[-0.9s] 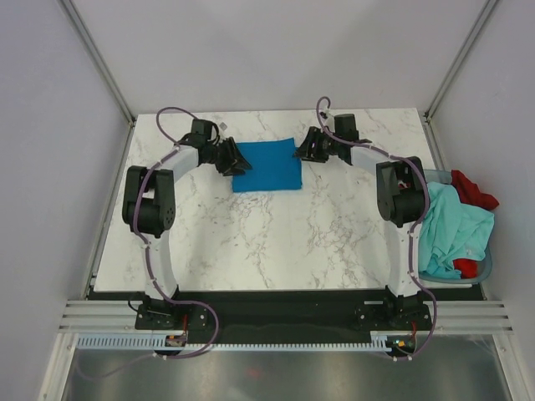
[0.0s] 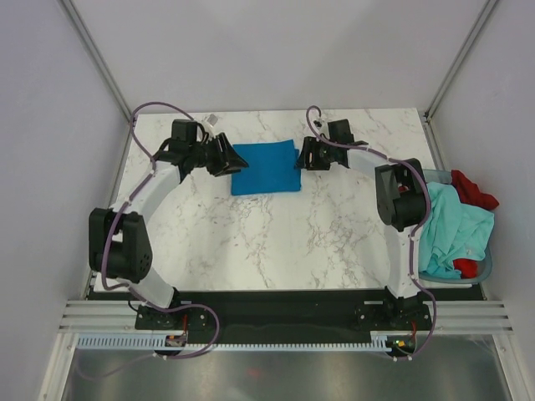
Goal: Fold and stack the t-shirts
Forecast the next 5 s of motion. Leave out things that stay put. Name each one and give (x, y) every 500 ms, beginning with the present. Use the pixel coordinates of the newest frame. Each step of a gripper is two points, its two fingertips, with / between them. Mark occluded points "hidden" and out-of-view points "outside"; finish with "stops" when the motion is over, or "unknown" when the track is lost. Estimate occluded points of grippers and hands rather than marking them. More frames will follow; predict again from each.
folded blue t-shirt: (266, 168) (266, 168) (285, 159) (321, 149) (355, 141) (373, 137) (387, 132) stops
robot's left gripper: (240, 169)/(248, 165) (237, 197)/(244, 194) (237, 196)/(244, 193) (240, 197)/(247, 194) (240, 197)/(247, 195) (241, 199)/(248, 196) (242, 200)/(248, 197) (241, 200)/(248, 197) (239, 196)/(246, 193) stops
robot's right gripper: (296, 167)/(307, 168) (293, 158)/(299, 158) (311, 148)/(311, 148) (358, 140)/(358, 140) (384, 134)/(384, 134) (407, 124)/(407, 124) (415, 124)/(415, 124) (409, 120)/(426, 116) (384, 100)/(395, 101) (350, 132)/(353, 132) (353, 151)/(355, 151)

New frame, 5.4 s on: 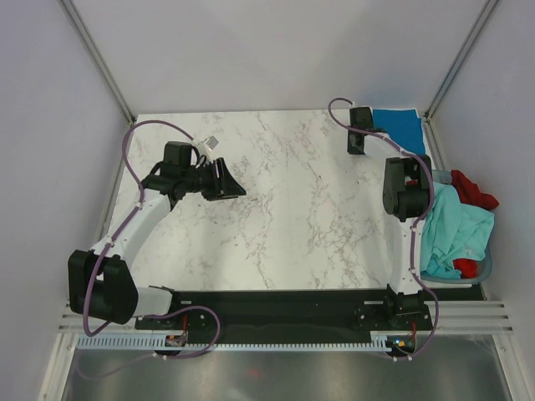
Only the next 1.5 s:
robot's left gripper: (238, 194)/(245, 192) (236, 195)/(244, 193) (224, 166)/(242, 169) (218, 194)/(234, 200)
robot's right gripper: (357, 152)/(360, 152) (356, 157)/(360, 157) (317, 166)/(343, 166) (348, 198)/(375, 200)

